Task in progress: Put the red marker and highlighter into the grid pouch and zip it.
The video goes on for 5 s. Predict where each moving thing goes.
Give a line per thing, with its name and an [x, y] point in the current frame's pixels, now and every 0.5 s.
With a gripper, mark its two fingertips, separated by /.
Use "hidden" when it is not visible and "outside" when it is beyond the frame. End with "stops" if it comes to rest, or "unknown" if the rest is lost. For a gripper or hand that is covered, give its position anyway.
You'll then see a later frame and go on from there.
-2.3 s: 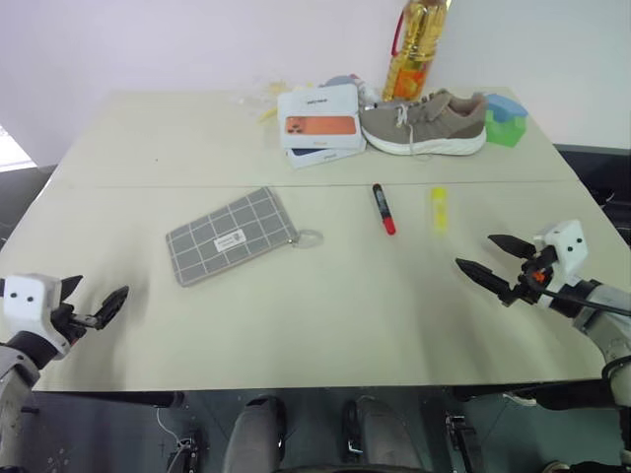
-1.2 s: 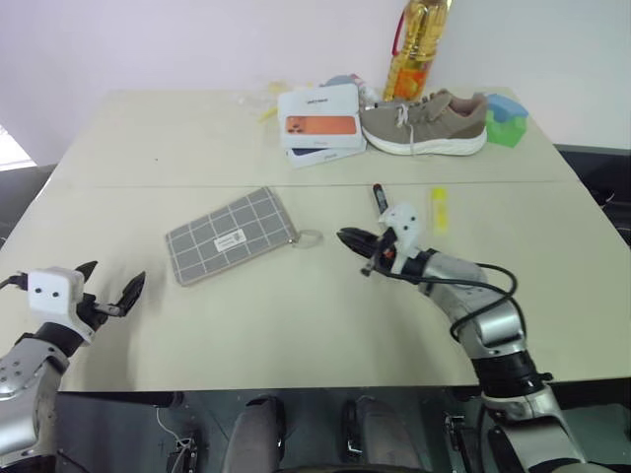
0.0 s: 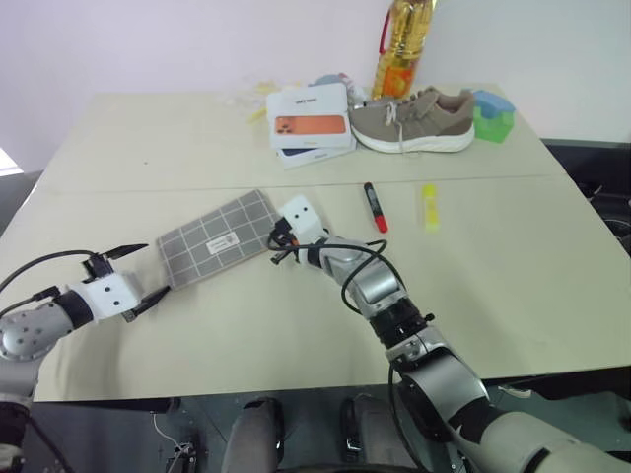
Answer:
gray grid zipper pouch: [222, 238] [223, 235] [237, 231] [261, 228] [277, 225] [294, 221] [312, 214] [323, 207] [310, 205] [293, 204] [277, 203]
left gripper: [149, 244]/[171, 286] [179, 246]/[179, 275] [205, 253]/[199, 268] [229, 254]/[227, 265] [244, 251]/[244, 261] [261, 246]/[262, 255] [279, 235]/[280, 245] [287, 223]/[289, 234] [277, 222]/[280, 231] [264, 223]/[267, 231] [253, 225]/[257, 234]
right gripper: [271, 237]/[276, 226] [272, 237]/[277, 226] [290, 227]/[291, 217] [310, 232]/[327, 213] [324, 234]/[340, 220] [312, 238]/[318, 233] [282, 255]/[286, 249] [263, 266]/[267, 259] [319, 241]/[337, 220] [357, 223]/[380, 197] [368, 209]/[380, 198]

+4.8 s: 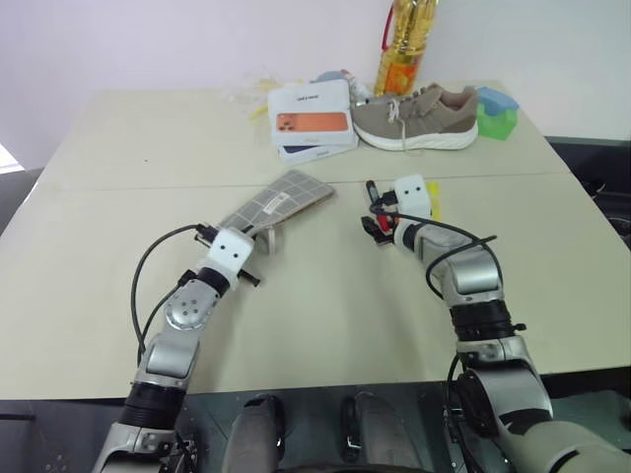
gray grid zipper pouch: [278, 204] [288, 200] [309, 200] [319, 208] [330, 227] [329, 233] [320, 219] [311, 207] [309, 202] [318, 205] [323, 210]
black marker with red cap: [378, 205] [378, 206] [375, 211] [365, 221] [349, 239] [349, 241] [338, 224] [328, 209] [325, 204] [334, 207] [339, 211]
yellow highlighter: [432, 205] [431, 205] [431, 204] [432, 205] [432, 205] [432, 205] [434, 204] [425, 205] [382, 211] [362, 229] [365, 230]
left gripper: [253, 225]/[257, 234] [260, 222]/[264, 230] [272, 219]/[277, 226] [282, 226]/[286, 234] [293, 243]/[292, 251] [292, 243]/[291, 252] [285, 234]/[286, 242] [279, 224]/[283, 232] [278, 220]/[282, 227] [284, 221]/[288, 229] [288, 226]/[291, 234]
right gripper: [362, 217]/[382, 197] [376, 212]/[385, 205] [381, 224]/[390, 214] [372, 232]/[378, 221] [359, 248]/[362, 230] [372, 251]/[385, 199] [403, 229]/[415, 202] [421, 214]/[433, 205] [387, 227]/[399, 211] [366, 243]/[377, 226] [370, 243]/[380, 226]

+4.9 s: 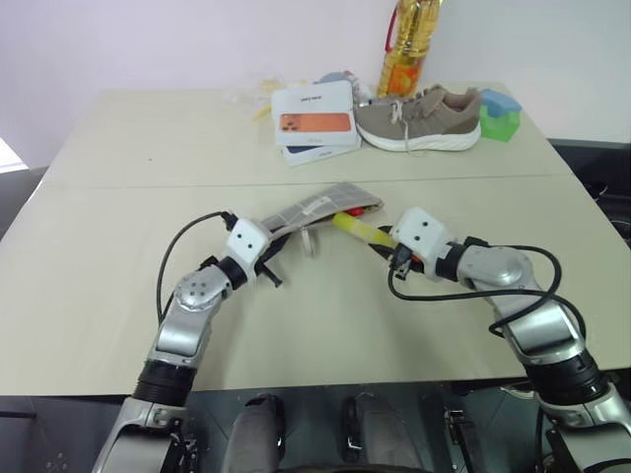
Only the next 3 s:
gray grid zipper pouch: [322, 209] [325, 216] [340, 226] [353, 212] [361, 206] [354, 208] [348, 207]
yellow highlighter: [363, 230] [375, 231] [353, 241] [359, 217] [366, 211] [362, 214] hidden
left gripper: [287, 225]/[291, 233] [291, 233]/[293, 241] [306, 238]/[304, 248] [305, 223]/[314, 231] [310, 218]/[321, 224] [307, 221]/[314, 229] [304, 226]/[306, 233]
right gripper: [368, 243]/[378, 227] [377, 242]/[387, 226] [350, 250]/[352, 231] [347, 233]/[370, 188] [319, 240]/[342, 222] [369, 222]/[374, 217] [449, 198]/[453, 192]

